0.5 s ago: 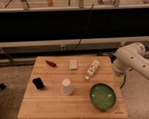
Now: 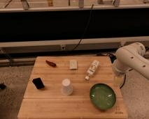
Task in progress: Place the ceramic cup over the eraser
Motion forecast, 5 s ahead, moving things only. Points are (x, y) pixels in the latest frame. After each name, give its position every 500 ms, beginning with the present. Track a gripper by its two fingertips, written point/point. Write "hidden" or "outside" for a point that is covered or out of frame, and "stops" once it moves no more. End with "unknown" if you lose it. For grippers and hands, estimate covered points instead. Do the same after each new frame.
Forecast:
robot's right gripper: (114, 87)/(110, 70) (114, 87)/(110, 70) (114, 87)/(110, 70) (107, 86)/(101, 70) (103, 86)/(97, 69) (94, 85)/(86, 70) (87, 86)/(78, 72) (83, 87)/(73, 74) (77, 89)/(66, 77) (74, 90)/(63, 78) (74, 90)/(63, 79)

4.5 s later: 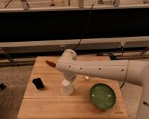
robot's right gripper: (74, 90)/(63, 78) (74, 90)/(63, 79) (71, 89)/(58, 78) (72, 90)/(60, 80) (70, 89)/(58, 79) (69, 89)/(58, 80) (69, 88)/(56, 78) (69, 88)/(57, 78) (74, 93)/(63, 82) (74, 94)/(63, 82) (73, 93)/(61, 82)

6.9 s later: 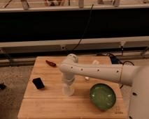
white ceramic cup: (68, 88) (69, 88) (69, 88) (68, 87) (61, 83) (54, 78) (45, 77) (39, 77) (36, 77) (36, 79) (36, 83)
robot's right gripper: (67, 89)/(66, 88) (67, 89)/(66, 88) (67, 89)/(67, 88) (67, 88)/(66, 87) (61, 82)/(60, 82) (53, 78)/(52, 78) (44, 77)/(43, 76) (37, 77)/(36, 77) (34, 77)/(33, 77) (33, 79)/(32, 78) (35, 83)/(34, 83)

